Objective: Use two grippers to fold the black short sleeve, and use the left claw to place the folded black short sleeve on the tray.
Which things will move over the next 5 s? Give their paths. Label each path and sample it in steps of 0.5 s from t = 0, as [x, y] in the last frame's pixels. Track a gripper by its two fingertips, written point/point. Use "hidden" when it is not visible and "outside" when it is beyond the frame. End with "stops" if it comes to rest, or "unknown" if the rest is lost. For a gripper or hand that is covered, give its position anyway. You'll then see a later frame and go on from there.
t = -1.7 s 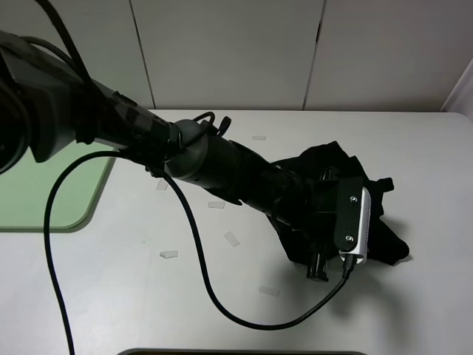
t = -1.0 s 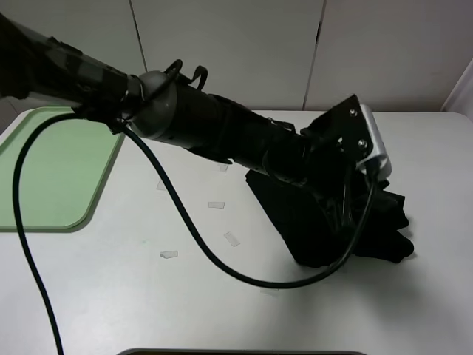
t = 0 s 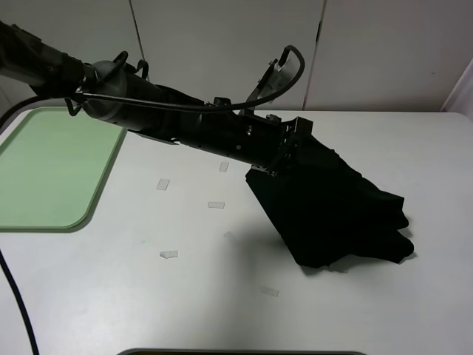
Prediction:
black short-sleeve shirt: [330, 209] [330, 209] [330, 209] [330, 209] [332, 209] [337, 209] [329, 206] [267, 188] [195, 184] [141, 175] [92, 165]
left gripper: [309, 172]/[337, 158] [287, 187]/[322, 168] [265, 201]/[307, 177] [250, 213]/[296, 191] [256, 210]/[301, 192] [281, 204]/[312, 190] [289, 191]/[295, 185] [235, 165]/[240, 161] [163, 166]/[169, 163] [113, 160]/[118, 157] [67, 152]/[72, 149]

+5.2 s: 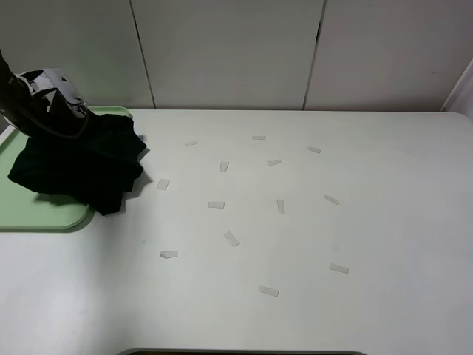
black short-sleeve shirt: [79, 159] [67, 159] [55, 158] [47, 158] [41, 158] stops
left gripper: [55, 146]/[60, 143] [43, 149]/[48, 146] [32, 151]/[37, 148] [21, 152]/[29, 148] [11, 152]/[23, 145] [1, 153]/[22, 133] outside outside outside outside outside

